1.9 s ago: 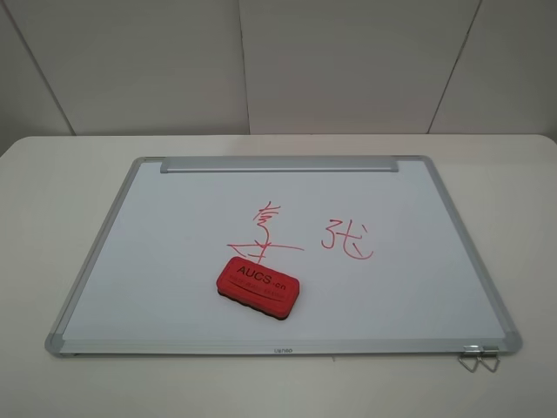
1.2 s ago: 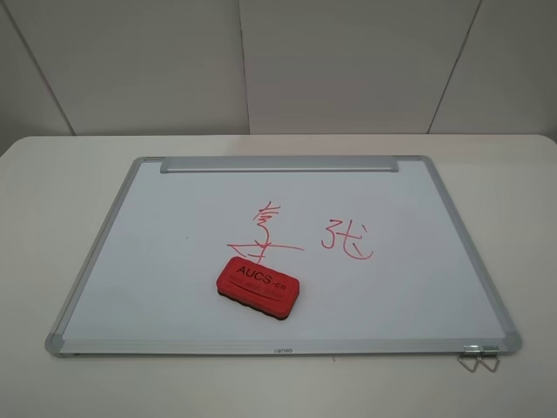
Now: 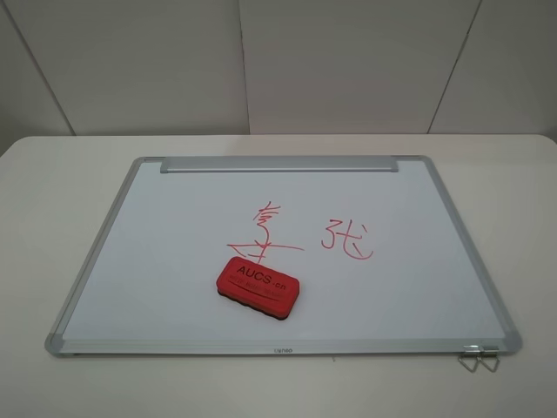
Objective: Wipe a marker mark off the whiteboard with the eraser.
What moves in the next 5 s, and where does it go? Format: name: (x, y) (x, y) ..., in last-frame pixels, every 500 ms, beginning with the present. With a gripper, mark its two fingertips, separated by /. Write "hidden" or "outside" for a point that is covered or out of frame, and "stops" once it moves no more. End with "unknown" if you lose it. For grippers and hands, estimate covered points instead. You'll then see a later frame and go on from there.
red whiteboard eraser: (258, 287) (258, 287) (258, 287) (258, 287) (258, 287) (258, 287) (258, 287) (257, 291) (258, 287) (270, 246) (283, 206)
black robot gripper: outside (481, 226)/(521, 206) (315, 254)/(348, 217) (276, 295)/(304, 245) (251, 321)/(276, 263) (248, 324)/(273, 265) (246, 325)/(272, 266) (251, 312)/(265, 277) (252, 307)/(266, 273) (263, 264)/(279, 235) (275, 220)/(292, 196)

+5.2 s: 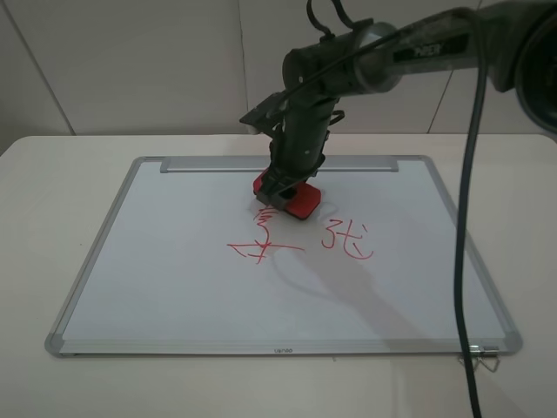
red whiteboard eraser: (287, 193) (285, 203) (281, 209) (234, 244) (215, 258) (250, 244) (280, 232) (280, 232) (244, 258) (246, 251) (276, 223)
black robot gripper: (278, 206)/(296, 184) (276, 217)/(293, 193) (273, 223)/(288, 199) (228, 260)/(241, 232) (209, 276)/(222, 246) (243, 261)/(258, 233) (273, 247)/(288, 220) (273, 248)/(288, 221) (238, 276)/(251, 246) (239, 268)/(254, 239) (268, 238)/(285, 212)

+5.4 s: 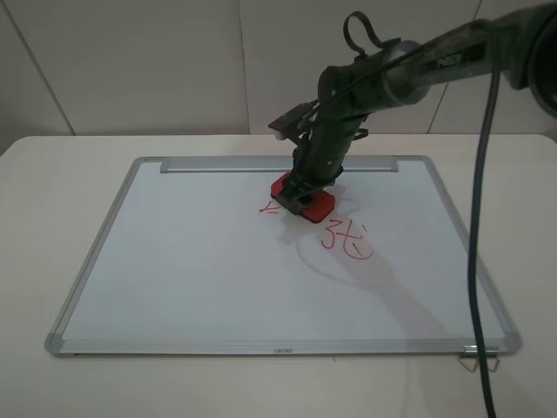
red whiteboard eraser: (303, 198) (255, 225) (243, 238) (303, 195) (302, 196) (284, 205) (238, 239) (255, 234) (293, 200) (294, 201) (268, 218)
black robot gripper: (294, 212)/(312, 188) (248, 241)/(264, 215) (235, 254)/(252, 227) (292, 207)/(315, 186) (289, 207)/(315, 188) (271, 217)/(298, 197) (224, 253)/(253, 230) (239, 249)/(269, 224) (279, 212)/(307, 192) (280, 213)/(308, 193) (253, 230)/(282, 210)

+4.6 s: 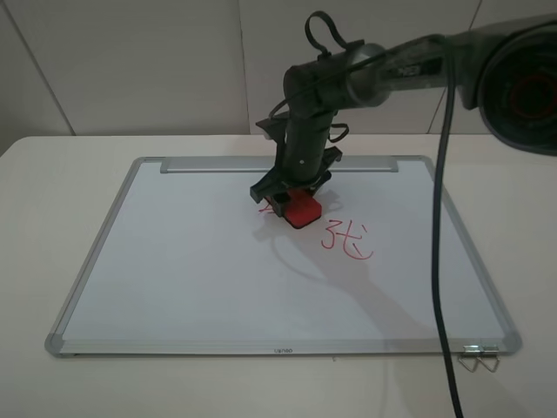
red whiteboard eraser: (292, 203) (263, 221) (272, 219) (296, 210) (265, 237) (286, 217) (380, 249) (425, 272) (432, 278) stops
black robot gripper: (278, 214)/(306, 195) (248, 233)/(277, 213) (257, 231)/(286, 210) (282, 221)/(311, 202) (250, 250)/(282, 228) (267, 230)/(304, 208) (358, 257)/(400, 243) (402, 277)/(447, 268) (408, 273)/(462, 266) (433, 233)/(492, 223) (540, 181)/(555, 170)

